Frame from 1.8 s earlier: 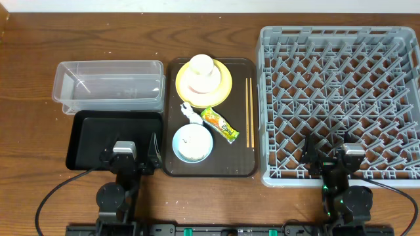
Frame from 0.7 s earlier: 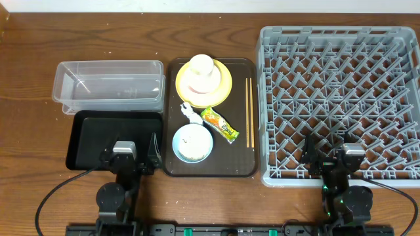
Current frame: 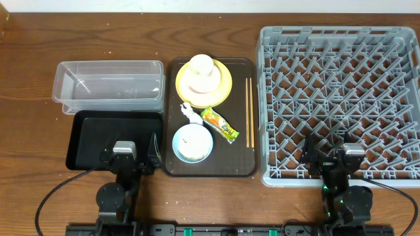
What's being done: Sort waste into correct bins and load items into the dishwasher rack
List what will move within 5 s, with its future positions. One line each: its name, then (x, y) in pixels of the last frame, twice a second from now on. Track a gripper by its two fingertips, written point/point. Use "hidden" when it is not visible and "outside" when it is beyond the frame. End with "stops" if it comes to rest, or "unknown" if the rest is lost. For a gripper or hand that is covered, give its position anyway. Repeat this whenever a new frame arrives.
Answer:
left gripper: (117, 134)/(154, 134) (117, 134)/(154, 134) (117, 134)/(154, 134) (117, 134)/(154, 134) (117, 134)/(154, 134) (117, 134)/(154, 134) (118, 134)/(156, 134) (122, 134)/(159, 136) (133, 117)/(165, 128) (143, 101)/(171, 120) (154, 84)/(177, 113)

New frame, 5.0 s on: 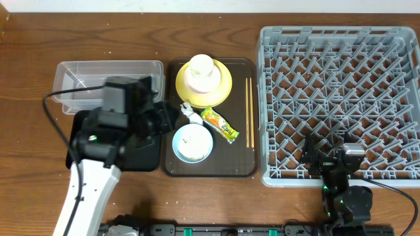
left gripper: (154, 84)/(177, 113) (174, 102)/(195, 119) (182, 108)/(199, 121) (187, 112)/(200, 121) (189, 109)/(199, 116) (188, 102)/(196, 108) (147, 89)/(154, 93) (117, 84)/(124, 88) (123, 79)/(139, 93) (140, 74)/(167, 102) (171, 95)/(192, 125)

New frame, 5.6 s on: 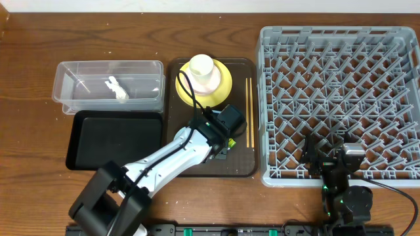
green and orange snack wrapper: (217, 130) (217, 130) (217, 130) (217, 130) (217, 130) hidden hidden hidden (217, 132) hidden (136, 86)
light blue bowl: (193, 144) (186, 143) (180, 143) stops
left gripper: (209, 121)/(223, 152) (211, 125)/(220, 146) (212, 124)/(220, 141) (211, 110)/(228, 140) (213, 114)/(229, 140) (214, 118)/(226, 140) (216, 123)/(224, 137) (217, 127)/(223, 135) (215, 125)/(220, 129) (189, 102)/(194, 106) (131, 83)/(137, 88)

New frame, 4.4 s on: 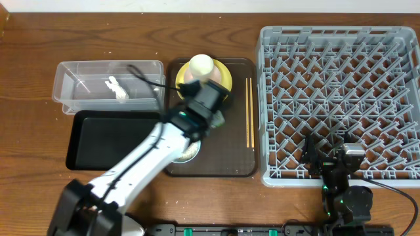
left gripper: (203, 106)/(209, 111) (131, 83)/(136, 88) (131, 83)/(137, 88) (127, 73)/(146, 87) (146, 86)/(170, 109) (178, 118)/(201, 136) (192, 130)/(213, 144) (192, 136)/(210, 146) (194, 138)/(205, 145) (195, 139)/(203, 144) (196, 140)/(201, 144)

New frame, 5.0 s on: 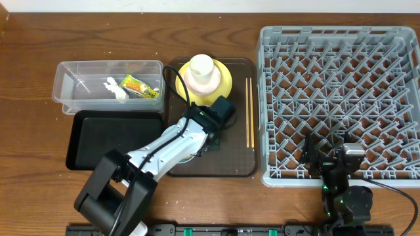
light blue bowl: (180, 143) (181, 143) (182, 143) (176, 136) (159, 129) (130, 130) (113, 126) (105, 123) (115, 122) (129, 121) (123, 122)
white rice leftovers: (181, 146) hidden hidden hidden hidden (127, 134) (111, 135) (104, 141) (112, 147) (121, 147) (121, 147)
left gripper: (196, 140)/(201, 144) (197, 140)/(202, 143) (198, 140)/(203, 143) (191, 134)/(197, 138) (174, 125)/(180, 128) (138, 118)/(143, 116) (111, 116)/(115, 112) (98, 117)/(102, 111) (104, 118)/(108, 112) (117, 117)/(121, 111) (109, 118)/(113, 112)

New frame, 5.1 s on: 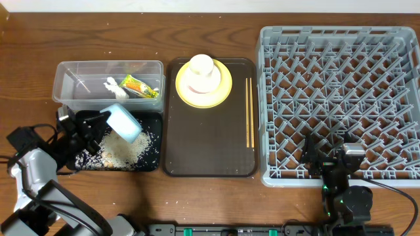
light blue bowl: (122, 123) (127, 123) (167, 137) (189, 138) (193, 137) (197, 136) stops
left gripper: (107, 119)/(111, 113) (113, 118)/(117, 112) (170, 132)/(175, 128) (203, 136)/(209, 136) (205, 136)/(212, 137) (208, 136)/(215, 138) (196, 128)/(215, 139) (140, 82)/(174, 113) (114, 91)/(142, 121) (116, 95)/(144, 123) (116, 96)/(144, 125)
right gripper: (308, 135)/(347, 133) (308, 135)/(347, 133) (308, 135)/(347, 133) (308, 135)/(347, 133) (308, 135)/(347, 133) (308, 135)/(347, 133) (308, 135)/(347, 133) (320, 126)/(360, 123) (268, 83)/(302, 54) (230, 99)/(260, 75) (224, 105)/(250, 85)

